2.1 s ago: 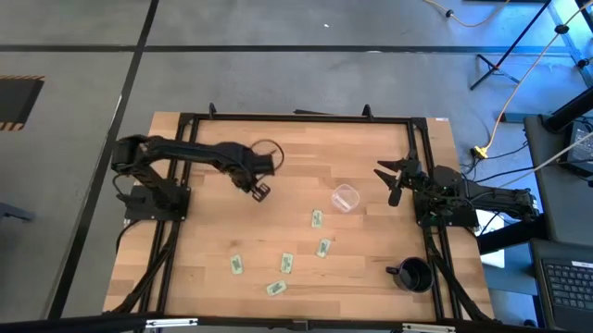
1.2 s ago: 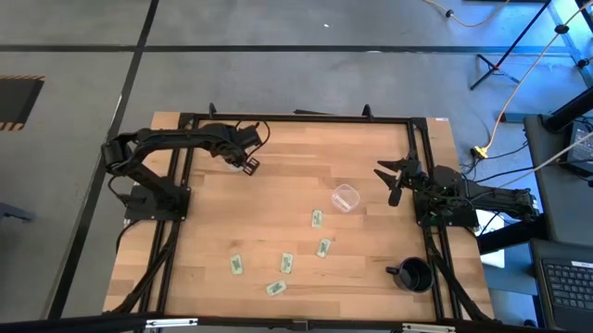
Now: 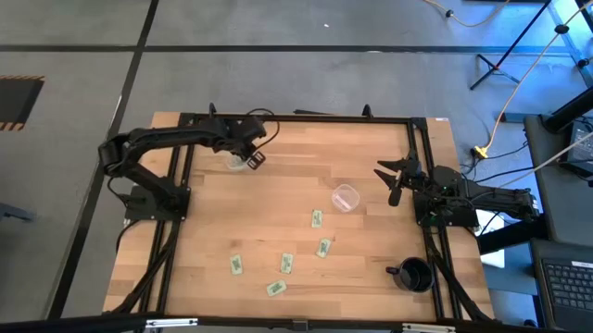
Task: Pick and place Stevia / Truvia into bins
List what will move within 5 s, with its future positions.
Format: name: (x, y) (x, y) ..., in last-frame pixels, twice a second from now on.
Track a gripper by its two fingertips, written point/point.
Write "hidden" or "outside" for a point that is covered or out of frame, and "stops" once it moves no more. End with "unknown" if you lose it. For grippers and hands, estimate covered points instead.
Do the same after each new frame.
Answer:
robot's left gripper: (247, 147)/(250, 150) (270, 198)/(270, 202) (287, 222)/(288, 232) (290, 244)/(290, 256) (289, 249)/(289, 262) (288, 251)/(287, 264) (288, 249)/(287, 261) (287, 252)/(287, 258) (286, 255)/(286, 257) (277, 245)/(277, 245) (255, 184)/(255, 184)

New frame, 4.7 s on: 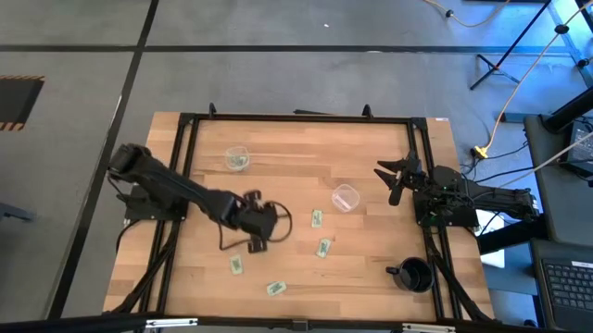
robot's left gripper: (269, 224)/(269, 224) (252, 169)/(252, 169) (235, 154)/(235, 154) (237, 153)/(237, 153) (236, 154)/(238, 156) (241, 151)/(246, 155) (270, 212)/(269, 219) (272, 256)/(269, 266) (243, 257)/(242, 266) (239, 254)/(237, 263) (237, 253)/(236, 261)

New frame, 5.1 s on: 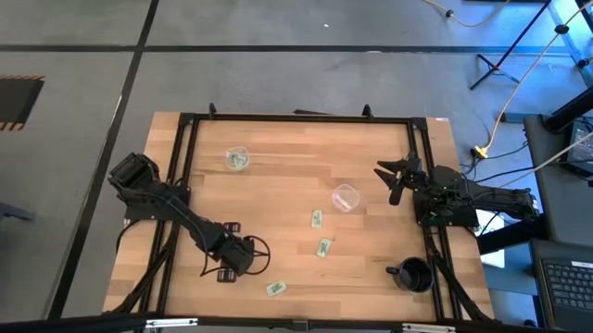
robot's left gripper: (237, 254)/(236, 261) (236, 258)/(236, 260) (235, 257)/(235, 258) (240, 210)/(240, 210) (236, 162)/(236, 162) (229, 150)/(229, 150) (235, 154)/(235, 154) (235, 155)/(237, 157) (245, 148)/(249, 152) (283, 209)/(282, 220) (271, 266)/(270, 279)

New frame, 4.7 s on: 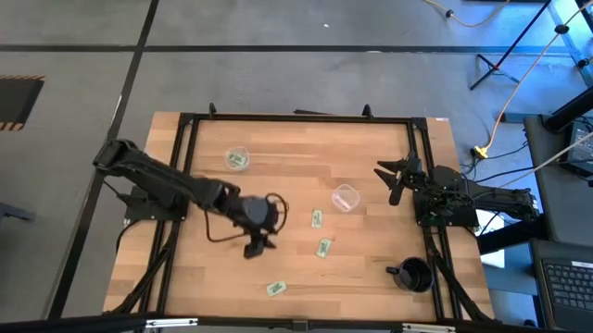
robot's left gripper: (277, 234)/(276, 246) (271, 270)/(271, 282) (275, 279)/(274, 292) (269, 283)/(270, 296) (266, 281)/(267, 294) (269, 284)/(269, 294) (269, 285)/(269, 289) (269, 288)/(269, 290) (271, 288)/(272, 293) (271, 290)/(271, 291) (269, 282)/(269, 282)

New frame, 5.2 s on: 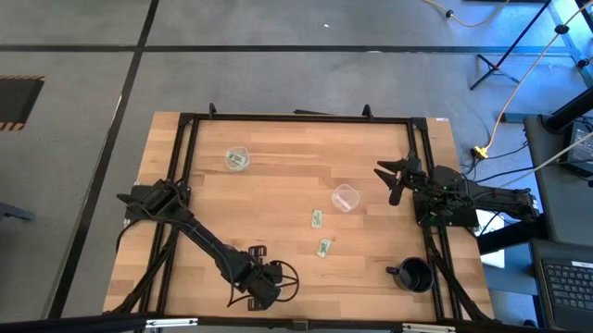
robot's left gripper: (267, 280)/(267, 280) (263, 264)/(263, 264) (235, 185)/(235, 185) (241, 154)/(241, 154) (237, 155)/(237, 155) (233, 155)/(233, 155) (231, 147)/(234, 152) (243, 136)/(246, 141) (246, 144)/(248, 149) (247, 170)/(247, 174) (237, 179)/(237, 181)
robot's right gripper: (374, 170)/(378, 163) (374, 170)/(378, 163) (374, 170)/(378, 163) (373, 171)/(377, 164) (372, 172)/(375, 165) (372, 172)/(375, 165) (372, 171)/(376, 164) (373, 169)/(375, 160) (342, 189)/(342, 179) (329, 232)/(325, 223) (328, 243)/(325, 235)

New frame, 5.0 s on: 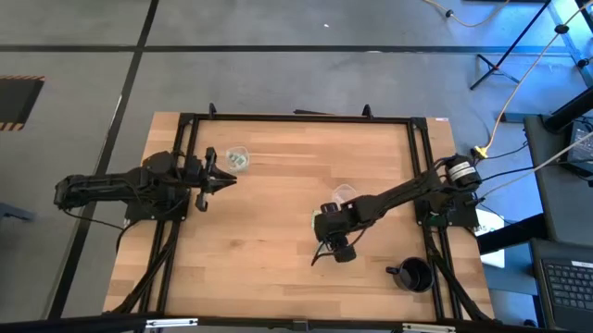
green and white sweetener packet: (323, 247) (323, 247) (322, 246) (322, 246) (327, 230) (340, 195) (340, 195) hidden hidden hidden hidden
robot's right gripper: (328, 243)/(325, 235) (327, 246)/(324, 238) (326, 244)/(325, 240) (326, 242)/(325, 240) (323, 227)/(322, 227) (347, 190)/(347, 190) (348, 193)/(348, 193) (349, 197)/(349, 196) (349, 198)/(350, 195) (347, 195)/(349, 190) (325, 202)/(325, 197)

